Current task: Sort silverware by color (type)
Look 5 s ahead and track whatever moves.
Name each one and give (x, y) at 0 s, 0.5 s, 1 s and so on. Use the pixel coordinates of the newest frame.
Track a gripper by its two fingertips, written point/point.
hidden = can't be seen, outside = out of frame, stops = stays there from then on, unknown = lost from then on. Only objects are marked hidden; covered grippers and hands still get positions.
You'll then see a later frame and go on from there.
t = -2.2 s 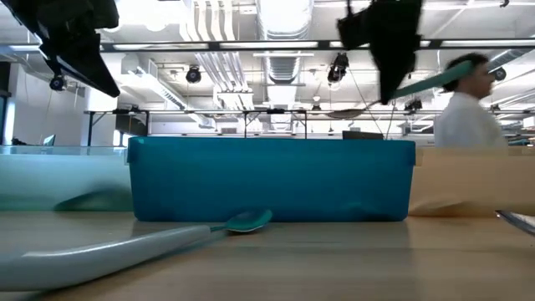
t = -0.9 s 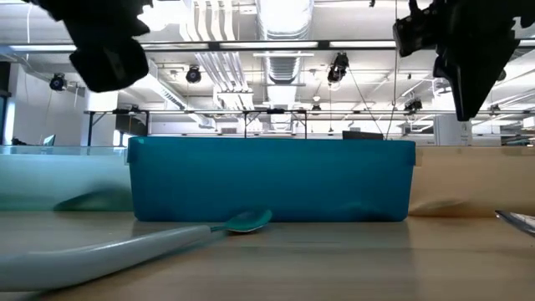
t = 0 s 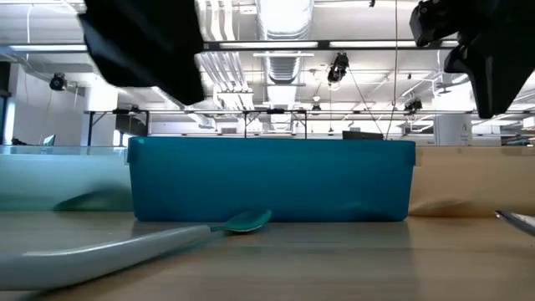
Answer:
gray-handled spoon: (130, 250) (130, 250) (130, 245) (126, 234) (142, 166) (174, 81) hidden hidden hidden hidden hidden
robot's left gripper: (191, 103)/(188, 66) (170, 203)/(182, 208) (116, 227)/(122, 240) (99, 266)/(101, 279) (98, 157)/(98, 158) (239, 27)/(242, 25) outside outside outside outside outside
robot's right gripper: (499, 111)/(489, 115) (526, 105)/(510, 110) (529, 103)/(512, 109) (522, 99)/(506, 106) (502, 96)/(492, 103) outside/(362, 10) outside outside outside outside outside

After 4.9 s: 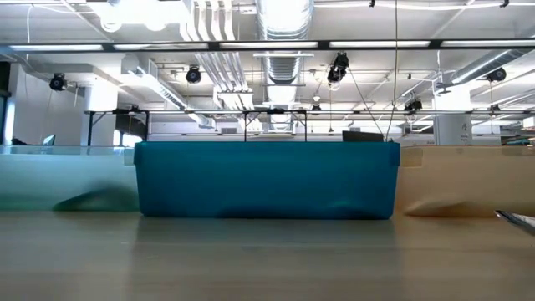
gray-handled spoon: hidden (296, 7) (299, 90) hidden hidden hidden hidden hidden hidden hidden hidden
robot's left gripper: outside outside outside outside outside (231, 51)/(242, 55) (213, 82)/(220, 90) (173, 77)/(179, 84) (143, 65)/(152, 69) (135, 47)/(146, 51) (131, 51)/(142, 55)
robot's right gripper: outside outside (305, 103)/(305, 103) (305, 124)/(308, 124) (386, 70)/(381, 81) (395, 105)/(398, 105) (404, 138)/(408, 135) (434, 161)/(438, 156) (425, 170)/(427, 168) (432, 177)/(436, 177) (441, 198)/(442, 197)

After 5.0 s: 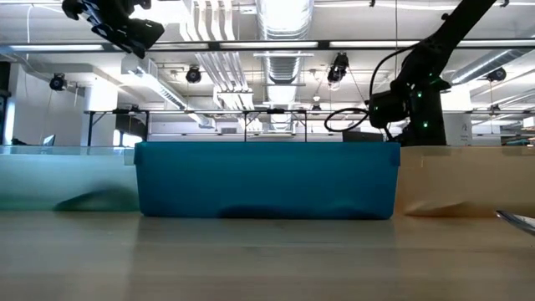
iridescent metal spoon: hidden hidden hidden hidden hidden hidden (289, 84) (286, 85) (274, 92) (186, 98) (120, 110)
robot's left gripper: (131, 51)/(142, 55) (126, 49)/(137, 54) (127, 49)/(138, 53) (154, 69)/(163, 71) (214, 92)/(221, 94) (282, 83)/(288, 81) (287, 80)/(294, 77) (289, 82)/(289, 82) (281, 88)/(281, 88) (200, 98)/(200, 98) (127, 115)/(127, 115)
robot's right gripper: (441, 198)/(442, 197) (427, 180)/(431, 179) (424, 200)/(427, 198) (428, 201)/(428, 201) (353, 127)/(353, 127) (300, 81)/(300, 81) (285, 68)/(285, 68) (284, 67)/(284, 67) (297, 76)/(301, 77) (328, 114)/(333, 116) (363, 137)/(366, 140)

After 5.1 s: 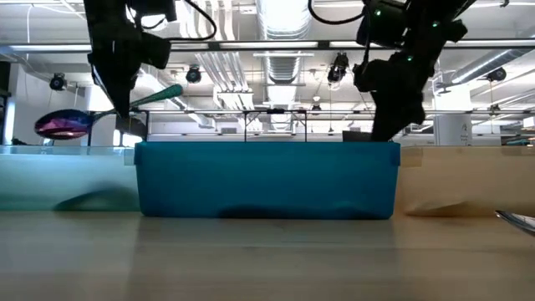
iridescent metal spoon: (107, 113) (90, 121) (99, 150) hidden hidden hidden hidden hidden hidden hidden hidden
green-handled spoon: (520, 222) (520, 222) (520, 222) (520, 222) (520, 222) (520, 222) (523, 222) (511, 172) (486, 137) (452, 113) hidden
robot's left gripper: (124, 117)/(124, 117) (106, 127)/(106, 127) (108, 135)/(107, 134) (120, 139)/(113, 133) (133, 137)/(126, 132) (136, 136)/(128, 130) (144, 132)/(134, 126) (152, 129)/(143, 123) (190, 111)/(183, 102) (211, 98)/(206, 88) (228, 94)/(225, 86)
robot's right gripper: (373, 140)/(376, 143) (410, 132)/(414, 137) (450, 95)/(454, 107) (512, 71)/(518, 88) outside outside outside outside (496, 109)/(496, 111) (424, 88)/(425, 88) (449, 124)/(449, 122)

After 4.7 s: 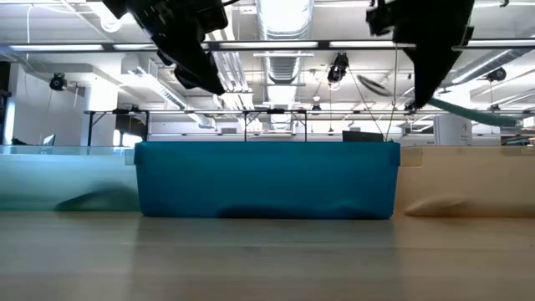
gray-handled spoon: hidden hidden hidden hidden hidden hidden hidden hidden (279, 113) (252, 75) (247, 67)
robot's left gripper: (219, 94)/(215, 85) (230, 94)/(228, 88) (224, 102)/(222, 97) (217, 111)/(216, 108) (222, 113)/(221, 111) (223, 112)/(223, 110) (224, 112)/(224, 110) (242, 97)/(243, 94) (249, 94)/(253, 89) (249, 87)/(252, 79) (254, 79)/(255, 72)
robot's right gripper: (424, 102)/(424, 101) (450, 127)/(449, 122) (418, 127)/(421, 124) (407, 155)/(411, 154) (406, 182)/(410, 181) (402, 192)/(407, 191) (412, 206)/(413, 205) (348, 169)/(349, 169) (273, 107)/(274, 107) (252, 70)/(252, 70) (245, 58)/(245, 58)

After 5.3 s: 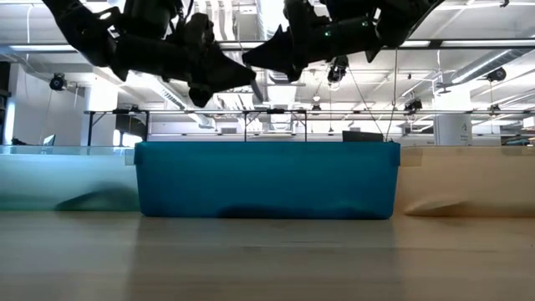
gray-handled spoon: (247, 68) (246, 69) (232, 79) hidden hidden hidden hidden hidden hidden hidden hidden
robot's left gripper: (254, 80)/(254, 79) (252, 84)/(252, 82) (229, 94)/(228, 91) (226, 142)/(225, 129) (229, 97)/(227, 84) (184, 48)/(183, 37) (181, 75)/(182, 65) (185, 70)/(186, 60) (187, 65)/(189, 56) (190, 60)/(191, 50) (190, 61)/(191, 50)
robot's right gripper: (245, 58)/(245, 59) (275, 68)/(277, 76) (362, 85)/(365, 95) (414, 95)/(416, 102) (448, 106)/(448, 109) (440, 116)/(439, 120) (428, 152)/(428, 158) (418, 153)/(417, 159) (414, 154)/(412, 158) (410, 131)/(409, 137) (412, 65)/(410, 75)

